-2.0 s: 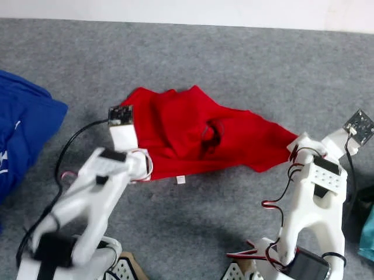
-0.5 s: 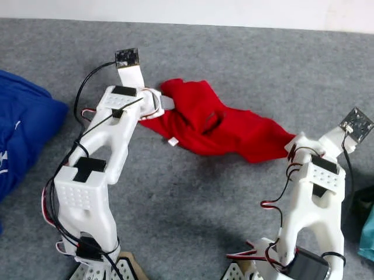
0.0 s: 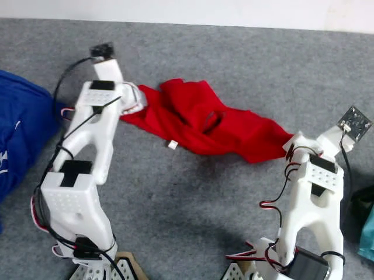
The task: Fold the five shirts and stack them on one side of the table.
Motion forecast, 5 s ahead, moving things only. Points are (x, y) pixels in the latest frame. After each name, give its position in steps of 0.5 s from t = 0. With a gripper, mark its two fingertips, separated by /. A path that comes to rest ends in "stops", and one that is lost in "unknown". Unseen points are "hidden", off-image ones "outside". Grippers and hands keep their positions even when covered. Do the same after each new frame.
red shirt: (207, 123) (207, 123) (207, 123) (207, 123) (208, 123) (208, 124) (206, 127) (203, 132) (199, 137) stops
left gripper: (121, 103)/(146, 100) (123, 104)/(147, 103) (138, 110)/(160, 110) (146, 113)/(162, 114) (147, 113)/(155, 114) (151, 114)/(155, 115) (148, 122)/(152, 122) (143, 131)/(147, 132) (138, 140)/(142, 141) (140, 143)/(145, 144) (142, 144)/(152, 145)
right gripper: (293, 144)/(296, 147) (292, 144)/(296, 147) (292, 144)/(296, 147) (292, 144)/(296, 147) (292, 144)/(295, 147) (290, 145)/(294, 148) (287, 146)/(291, 149) (284, 148)/(287, 150) (280, 149)/(284, 151) stops

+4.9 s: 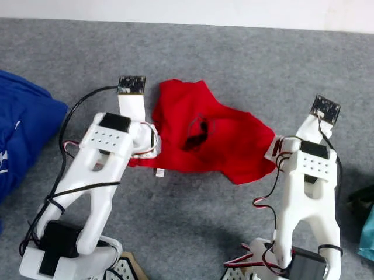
left gripper: (143, 144)/(149, 145) (137, 145)/(165, 148) (124, 157)/(154, 164) (126, 163)/(155, 168) (126, 165)/(153, 170) (123, 164)/(145, 168) (122, 158)/(131, 159) (123, 152)/(127, 153) (128, 145)/(132, 146) (118, 136)/(122, 136) (103, 141)/(111, 140)

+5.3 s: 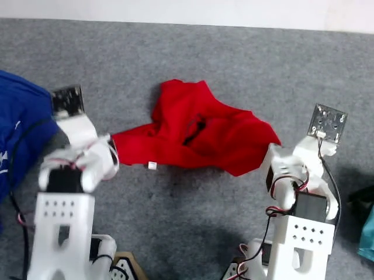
red shirt: (191, 135) (191, 135) (191, 135) (191, 135) (192, 135) (192, 135) (194, 135) (196, 135) (192, 138) (185, 144) (189, 176)
left gripper: (97, 147)/(109, 145) (104, 160)/(127, 159) (104, 154)/(129, 152) (98, 148)/(120, 143) (110, 147)/(129, 145) (115, 146)/(124, 145) (120, 142)/(124, 142) (121, 134)/(125, 133) (100, 123)/(104, 122) (66, 109)/(72, 108) (17, 136)/(23, 135)
right gripper: (275, 148)/(279, 150) (273, 148)/(277, 149) (271, 147)/(276, 148) (271, 149)/(275, 150) (271, 149)/(275, 150) (271, 149)/(275, 150) (271, 149)/(275, 150) (271, 149)/(275, 150) (281, 146)/(287, 147) (299, 141)/(305, 142) (333, 180)/(343, 183)

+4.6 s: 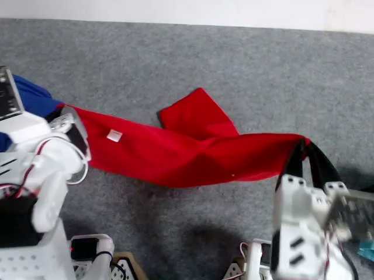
red shirt: (184, 145) (190, 184) (171, 194) (171, 147) (164, 115) (163, 84) (165, 92) (171, 115) (171, 119) (168, 123) (167, 125)
left gripper: (60, 107)/(65, 106) (6, 143)/(12, 142) (8, 121)/(13, 119) (46, 65)/(52, 64) (49, 32)/(55, 31) (53, 3)/(59, 3) (72, 20)/(77, 19) (86, 71)/(90, 70) (85, 103)/(89, 102) (78, 117)/(82, 115) (77, 119)/(81, 116)
right gripper: (303, 140)/(309, 141) (340, 190)/(351, 193) (329, 169)/(340, 171) (300, 74)/(307, 75) (278, 34)/(285, 34) (279, 3)/(285, 3) (270, 19)/(275, 19) (248, 73)/(253, 73) (239, 110)/(244, 110) (237, 145)/(242, 145) (232, 169)/(236, 168)

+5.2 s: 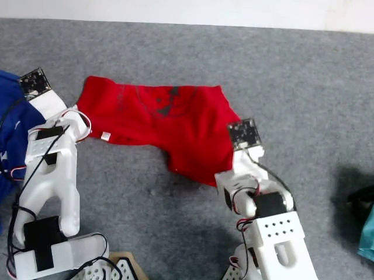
left gripper: (75, 118)/(79, 116) (72, 119)/(92, 111) (88, 127)/(114, 121) (94, 133)/(112, 127) (97, 137)/(106, 132) (97, 138)/(106, 133) stops
right gripper: (228, 176)/(233, 175) (225, 181)/(230, 180) (222, 187)/(230, 184) (219, 190)/(231, 185) (216, 192)/(232, 186) (219, 188)/(229, 184) (225, 170)/(231, 168) (225, 141)/(230, 140) (221, 118)/(228, 116) (219, 116)/(231, 114) (214, 140)/(228, 136)

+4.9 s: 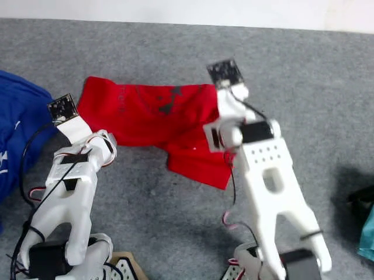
right gripper: (216, 134)/(230, 130) (205, 164)/(219, 158) (198, 155)/(213, 148) (195, 129)/(205, 125) (191, 106)/(200, 102) (201, 116)/(211, 112) (200, 118)/(210, 113) (197, 117)/(207, 112) (199, 134)/(210, 129) (207, 186)/(217, 179) (208, 195)/(218, 187)

